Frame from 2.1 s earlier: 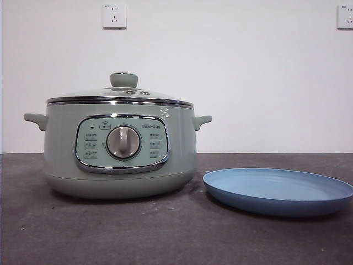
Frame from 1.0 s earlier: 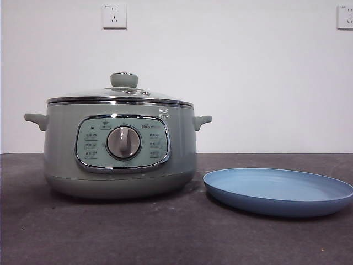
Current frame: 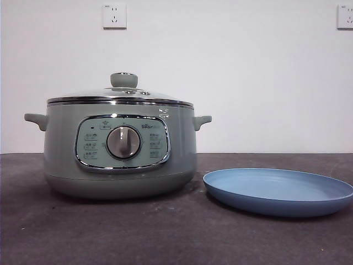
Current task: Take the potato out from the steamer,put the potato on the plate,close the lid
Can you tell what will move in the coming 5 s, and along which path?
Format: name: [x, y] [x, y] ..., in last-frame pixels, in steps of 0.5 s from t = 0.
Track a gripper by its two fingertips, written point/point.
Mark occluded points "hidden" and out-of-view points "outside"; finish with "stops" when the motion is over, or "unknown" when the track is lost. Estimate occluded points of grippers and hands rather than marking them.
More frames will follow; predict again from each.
glass lid with knob: [120, 93] [120, 93] [120, 93] [120, 93] [120, 93] [120, 93] [116, 68] [70, 3] hidden hidden hidden
left gripper: outside outside [53, 19]/[82, 6] [98, 54]/[130, 37] [111, 76]/[140, 67] [115, 83]/[138, 81] [110, 55]/[133, 53] outside outside outside outside
right gripper: outside outside outside outside outside outside outside [241, 0]/[277, 17] [156, 9]/[197, 44] [109, 67]/[155, 86] [101, 118]/[147, 121]

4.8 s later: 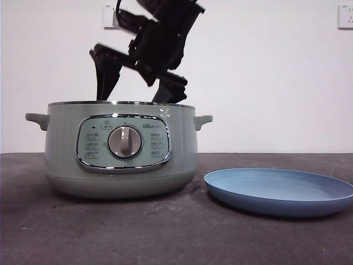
glass lid with knob: hidden hidden hidden hidden hidden hidden hidden hidden [66, 9] [90, 46] [113, 79]
orange-brown potato: hidden hidden hidden hidden [223, 20] [257, 90] [275, 157] [281, 177] [281, 179] [285, 179] [285, 179]
left gripper: outside outside outside outside outside outside outside outside outside [86, 28]/[111, 27] [107, 66]/[130, 64]
right gripper: [99, 110]/[146, 115] [104, 130]/[149, 131] [117, 129]/[147, 129] [157, 48]/[188, 48] [204, 14]/[241, 9] [233, 86]/[273, 77] [249, 151]/[288, 145] [255, 171]/[294, 166] [249, 167]/[294, 166] [244, 119]/[295, 125] [269, 0]/[319, 18]

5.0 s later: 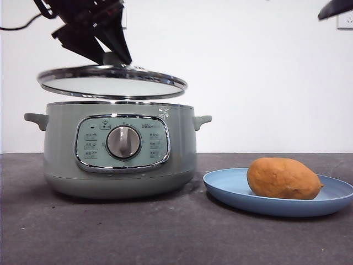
glass lid with knob: [113, 78] [119, 88] [121, 93] stops
left gripper: [107, 65]/[130, 63] [113, 79]/[136, 77] [114, 86]/[138, 85] [104, 66]/[135, 58] outside outside outside outside outside outside outside
right gripper: [268, 0]/[319, 18] [282, 0]/[326, 8] [287, 0]/[329, 5] [284, 0]/[325, 12] [274, 0]/[312, 33] [265, 0]/[302, 16] [258, 0]/[293, 5] stops

